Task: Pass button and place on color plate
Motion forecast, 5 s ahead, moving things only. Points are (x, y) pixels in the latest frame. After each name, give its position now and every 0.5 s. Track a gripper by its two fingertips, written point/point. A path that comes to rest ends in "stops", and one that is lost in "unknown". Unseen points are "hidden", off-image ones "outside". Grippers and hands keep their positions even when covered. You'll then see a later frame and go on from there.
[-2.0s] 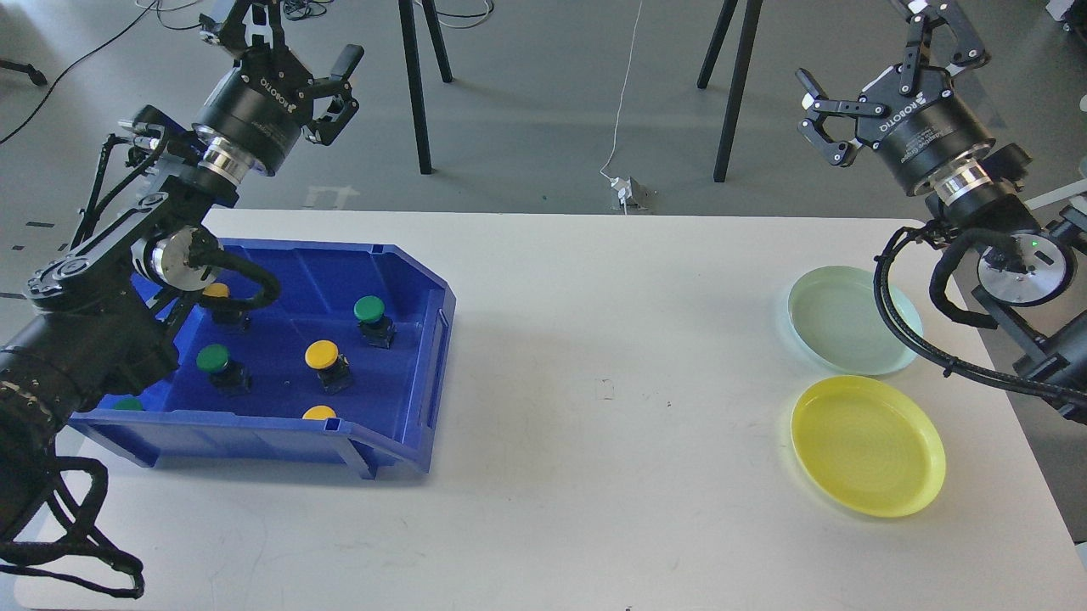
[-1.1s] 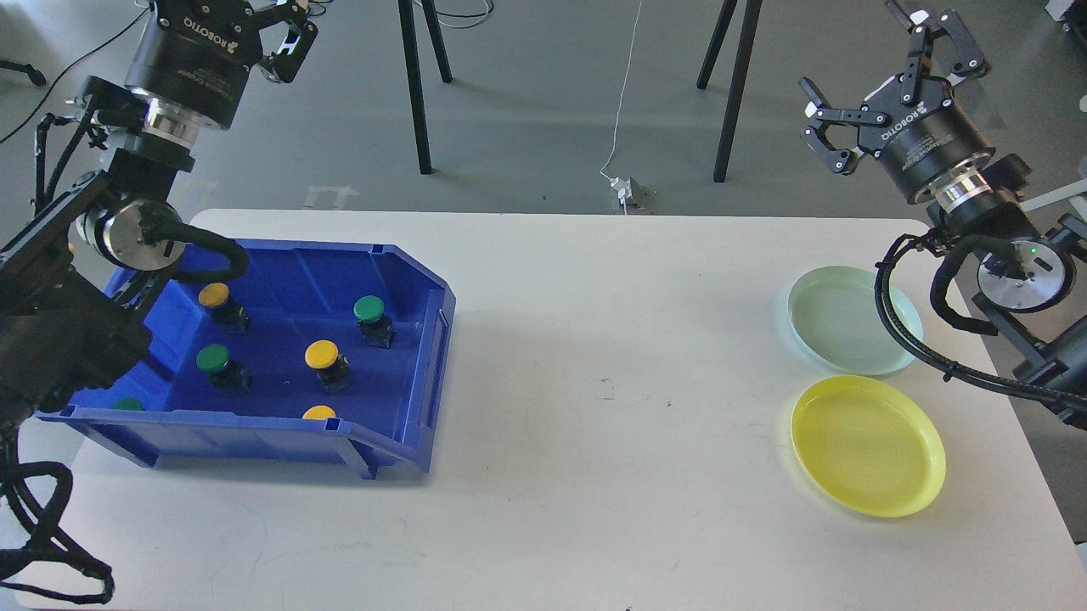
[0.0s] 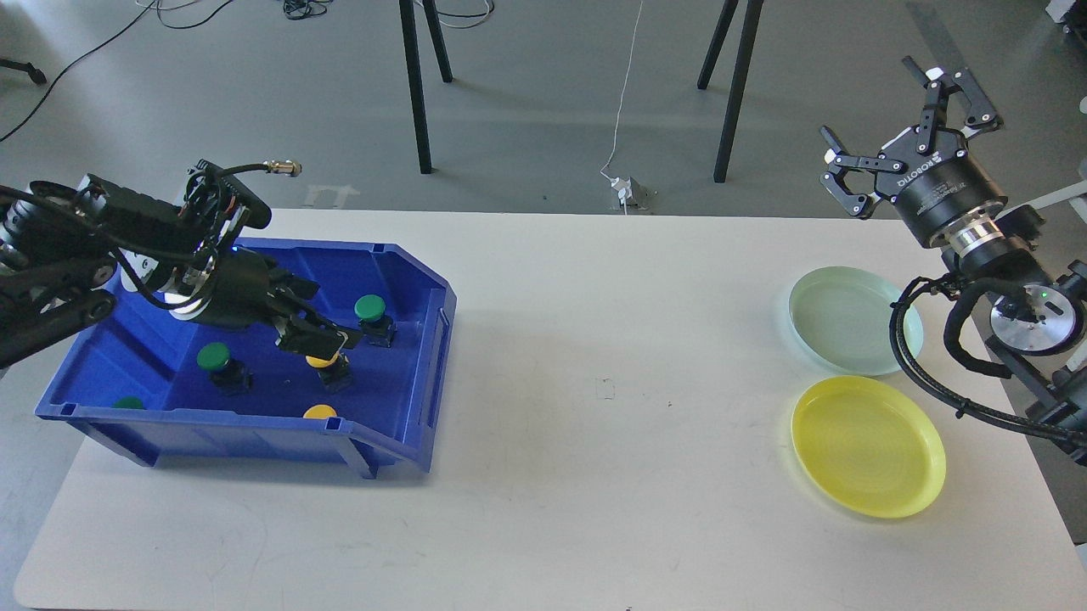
yellow push button: (328, 363) (328, 363) (328, 363) (332, 363) (334, 365) (318, 327) (385, 217) (540, 131) stops
robot's left gripper: (346, 336)/(304, 295) (349, 354)/(305, 318) (349, 364)/(305, 333) (336, 371)/(307, 351) (325, 363)/(320, 360) (297, 339)/(292, 337) (344, 199)/(340, 200) (521, 137)/(520, 142) (525, 133)/(524, 139) (525, 134)/(524, 140) (515, 127)/(514, 133)
robot's right gripper: (906, 61)/(828, 124) (912, 70)/(835, 133) (911, 79)/(835, 141) (911, 84)/(835, 146) (911, 88)/(835, 149) (919, 89)/(843, 150) (955, 88)/(876, 147) (836, 79)/(781, 153) (639, 112)/(600, 183) (576, 103)/(540, 175) (567, 99)/(537, 157)

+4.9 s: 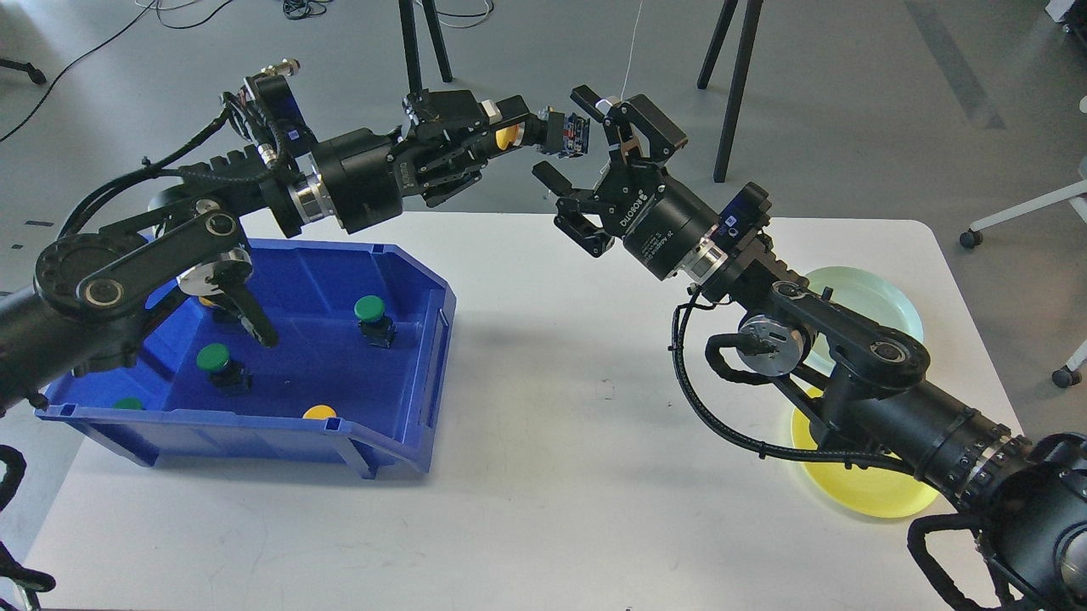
yellow push button: (542, 132) (537, 126) (535, 126) (606, 127) (807, 289) (888, 422) (892, 436) (895, 425) stops
robot's left gripper: (517, 130)/(516, 136) (512, 124)/(511, 130) (509, 107)/(504, 151) (501, 95)/(497, 151) (493, 91)/(491, 148) (498, 92)/(496, 149) (336, 4)/(322, 56) (272, 223)/(218, 202) (252, 340)/(200, 313) (241, 353)/(187, 330) (236, 368)/(181, 348)
robot's right gripper: (570, 96)/(537, 160) (548, 114)/(539, 132) (545, 121)/(543, 124) (597, 125)/(597, 126) (853, 269)/(853, 269) (913, 454)/(910, 465) (912, 428)/(889, 489) (1016, 236)/(936, 292) (1045, 162)/(951, 220) stops

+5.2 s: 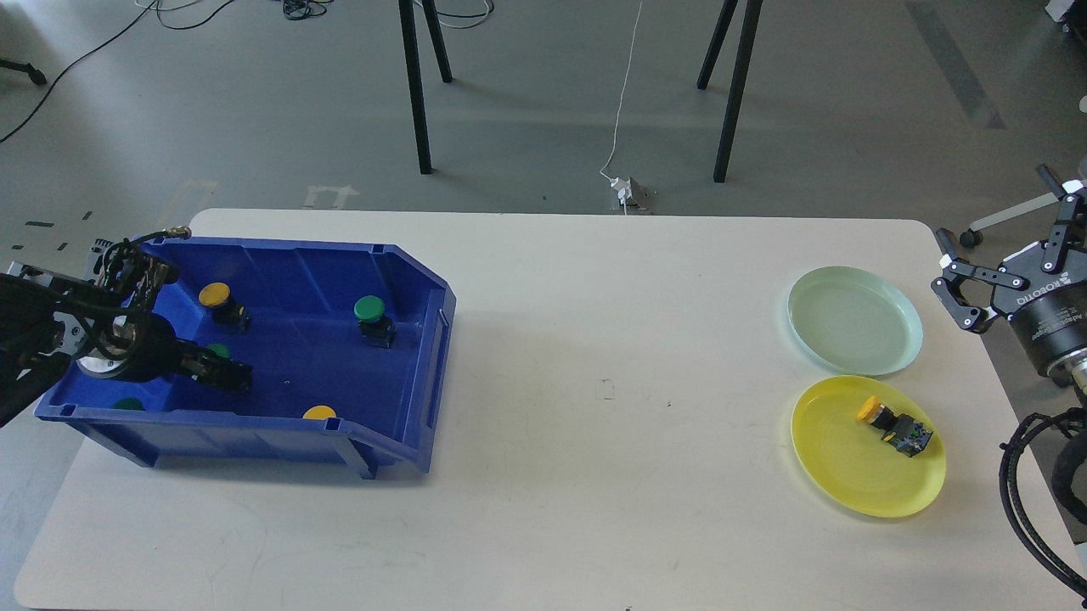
green push button: (223, 367) (223, 367) (226, 361) (228, 360) (228, 360) (230, 360) (235, 356) (264, 298) (410, 157) (531, 134) (554, 151)
robot's left gripper: (234, 373)/(185, 355) (218, 374)/(205, 369) (214, 380)/(200, 375) (230, 383)/(185, 366) (242, 375)/(195, 359) (243, 368)/(198, 355) (226, 364)/(222, 362) (240, 305)/(237, 304) (385, 136)/(384, 137) (538, 155)/(537, 158) (540, 156)/(539, 159)
robot's right gripper: (1041, 169)/(947, 227) (1041, 173)/(947, 230) (1042, 175)/(949, 232) (1042, 175)/(949, 232) (1043, 174)/(949, 231) (1042, 174)/(949, 231) (1042, 175)/(949, 232) (1044, 174)/(951, 231) (1000, 178)/(915, 239) (760, 162)/(706, 234) (602, 134)/(560, 210)

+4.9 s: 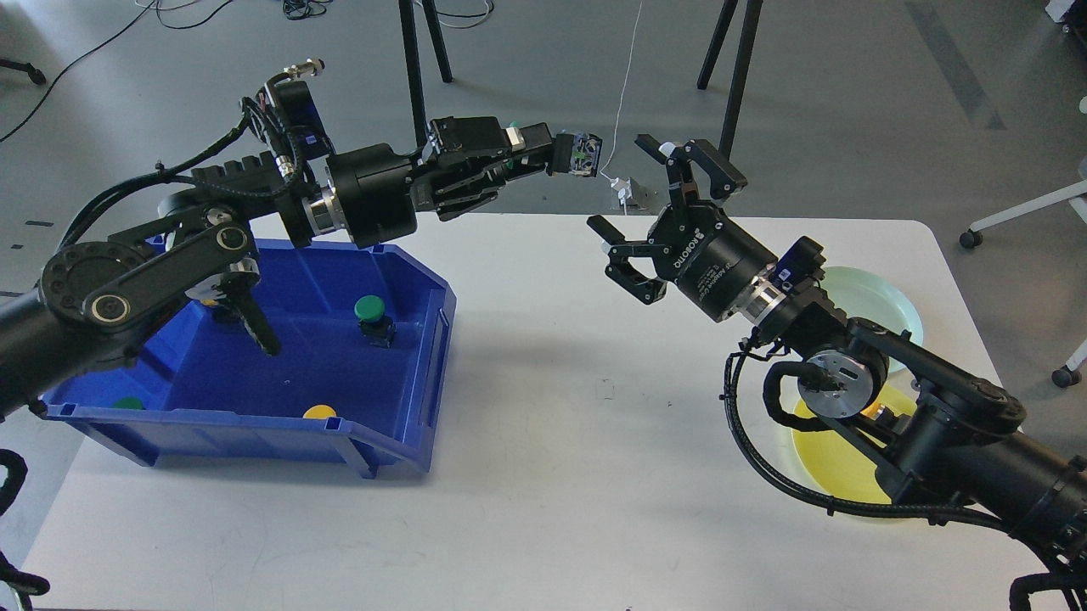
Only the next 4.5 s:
green push button: (554, 151) (554, 149) (549, 146) (550, 142) (562, 157) (754, 200) (886, 257) (868, 305) hidden (880, 336)
robot's left gripper: (540, 157)/(539, 159) (540, 155)/(539, 158) (538, 153)/(537, 156) (538, 150)/(536, 157) (534, 138)/(522, 176) (531, 128)/(520, 168) (531, 127)/(520, 168) (531, 127)/(521, 168) (520, 110)/(512, 160) (298, 15)/(332, 90)
robot's right gripper: (633, 140)/(590, 215) (599, 92)/(547, 172) (561, 113)/(533, 161) (547, 128)/(545, 132) (555, 141)/(555, 141) (815, 164)/(815, 164) (879, 269)/(878, 269) (888, 300)/(849, 309) (890, 284)/(822, 300) (794, 108)/(733, 168)

